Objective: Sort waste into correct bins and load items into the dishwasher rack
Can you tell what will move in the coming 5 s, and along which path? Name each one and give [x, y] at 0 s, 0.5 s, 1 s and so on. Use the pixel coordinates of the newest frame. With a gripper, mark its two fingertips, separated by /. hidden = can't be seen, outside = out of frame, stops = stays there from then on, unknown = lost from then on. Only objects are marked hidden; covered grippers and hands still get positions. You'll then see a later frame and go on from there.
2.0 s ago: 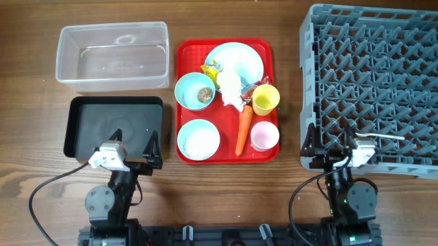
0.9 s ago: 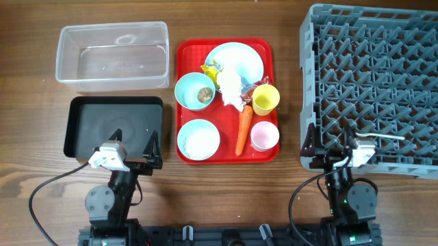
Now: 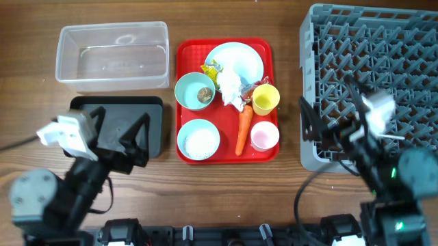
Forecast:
crumpled white napkin: [231, 88] [231, 88] [231, 88] [231, 91] [227, 91] [188, 67] [138, 60] [136, 71] stops
yellow foil wrapper: [212, 72] [212, 72] [212, 72] [212, 74] hidden hidden hidden [125, 50] stops
robot's left gripper: [106, 107]/[146, 114] [188, 45]/[225, 51] [206, 57]/[237, 62] [206, 66]/[233, 73] [219, 74]/[220, 74] [199, 35]/[199, 35] [104, 54]/[131, 46] [161, 34]/[193, 35] [229, 85]/[251, 99] [235, 81]/[252, 93] [238, 86]/[249, 94]
robot's right gripper: [301, 96]/[343, 76] [297, 33]/[329, 23] [307, 40]/[337, 36] [305, 51]/[334, 50] [306, 54]/[332, 53] [306, 55]/[332, 55] [306, 57]/[331, 57] [306, 58]/[331, 58] [306, 58]/[331, 58] [307, 60]/[333, 61] [307, 62]/[333, 63]

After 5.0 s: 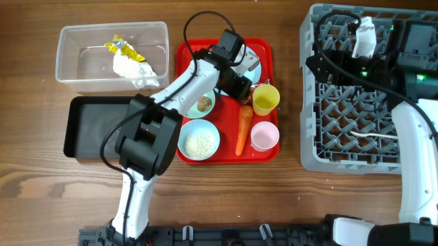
red wrapper: [254, 90] [255, 88] [255, 88] [255, 91] [259, 92] [260, 93] [258, 98] [259, 101] [265, 101] [268, 97] [267, 94]
yellow cup: [266, 99] [266, 99] [266, 99] [266, 101] [268, 113] [268, 118] stops
robot's left gripper: [238, 86]/[249, 94] [244, 90]/[244, 90] [242, 77]/[242, 77] [242, 80]/[255, 88] [239, 88]/[252, 96] [255, 96]/[255, 96] [201, 42]/[201, 42] [235, 76]/[247, 83] [246, 94]/[258, 106] [252, 97]/[252, 98] [250, 91]/[251, 92]

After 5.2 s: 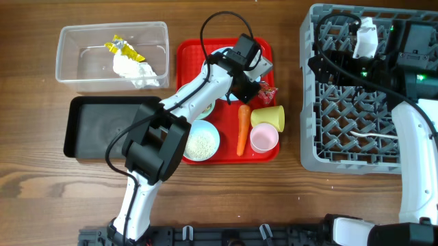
red wrapper: [266, 93] [213, 77] [153, 59] [142, 55] [144, 54] stops
yellow cup: [268, 118] [268, 118] [268, 118] [268, 119] [268, 119] [268, 119] [259, 119] [247, 118] stops
carrot: [243, 129] [243, 129] [243, 129] [243, 129] [243, 129] [243, 129] [234, 130] [223, 130] stops
robot's left gripper: [250, 92]/[250, 92] [163, 22]/[163, 22] [129, 47]/[151, 41] [220, 69]/[243, 80] [265, 96]/[286, 116] [266, 98]/[285, 116] [262, 104]/[272, 113] [250, 100]/[256, 107] [241, 97]/[245, 101] [242, 106]/[247, 111] [240, 107]/[244, 111]
robot's right gripper: [309, 63]/[336, 64] [309, 63]/[336, 64] [309, 63]/[336, 64] [309, 63]/[336, 64] [362, 51]/[389, 68] [385, 55]/[408, 77] stops

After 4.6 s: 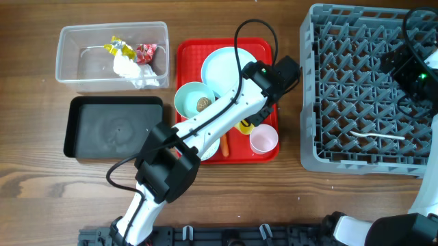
yellow cup: [248, 119] [246, 116] [250, 119] [262, 121] [265, 121] [266, 121] [254, 85] [238, 37] [239, 38] [270, 35] [342, 76]
pink cup: [264, 139] [264, 139] [264, 139] [270, 144] [270, 144] [265, 145] [261, 145] stops
robot's left gripper: [241, 107]/[246, 113] [240, 106]/[243, 110] [242, 106]/[242, 106] [247, 116]/[253, 121] [254, 112]/[263, 119] [258, 117]/[261, 119] [247, 95]/[247, 95] [240, 41]/[240, 41] [241, 42]/[241, 42] [235, 44]/[240, 44] [219, 53]/[230, 55]
robot's right gripper: [383, 57]/[406, 79] [383, 57]/[406, 79] [383, 57]/[406, 79] [383, 57]/[406, 79] [383, 57]/[406, 79] [382, 57]/[405, 78] [378, 56]/[401, 76] [253, 56]/[261, 38] [239, 51]/[242, 41] [269, 38]/[275, 36] [359, 75]/[381, 86]

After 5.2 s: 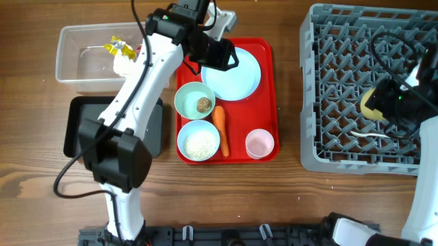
yellow cup: [376, 105] [379, 127] [370, 139] [370, 143] [376, 144] [383, 144] [379, 147] [379, 150] stops
pink cup: [259, 143] [259, 143] [259, 143] [259, 143] [259, 143] [259, 143] [259, 143] [259, 143] [259, 143] [257, 118] [256, 78]
robot's left gripper: [227, 61]/[237, 63] [228, 72]/[237, 74] [226, 72]/[235, 74] [226, 72]/[235, 74] [225, 72]/[234, 74] [225, 72]/[234, 74] [224, 72]/[234, 74] [224, 73]/[233, 75] [250, 121]/[262, 130] [246, 131]/[246, 131] [256, 74]/[256, 74]
robot's right gripper: [371, 100]/[394, 114] [374, 118]/[397, 133] [364, 132]/[385, 147] [364, 133]/[386, 148] [372, 132]/[393, 148] [381, 131]/[403, 148] [378, 133]/[399, 150] [370, 120]/[401, 145] [351, 87]/[385, 104] [348, 86]/[381, 103] [274, 78]/[291, 66]

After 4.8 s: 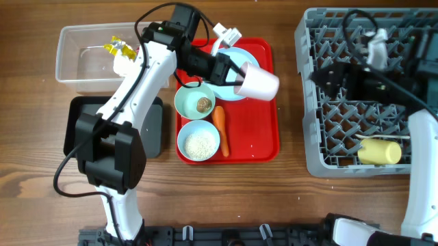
pink cup: [257, 82] [255, 71] [253, 67] [278, 67] [361, 81] [404, 105] [424, 130] [416, 147] [423, 140] [419, 144] [418, 146]
robot's left gripper: [249, 83]/[249, 83] [254, 71]/[254, 71] [252, 69]/[252, 69] [245, 77]/[248, 78] [230, 84]/[239, 88] [240, 91]/[254, 101] stops
robot's right gripper: [311, 76]/[336, 79] [265, 78]/[275, 68] [254, 82]/[259, 72] [267, 70]/[277, 68] [355, 80]/[377, 88] [402, 100]/[423, 114] [424, 118]/outside [416, 138]/[430, 156] [420, 127]/[434, 146] [432, 129]/outside [430, 118]/outside

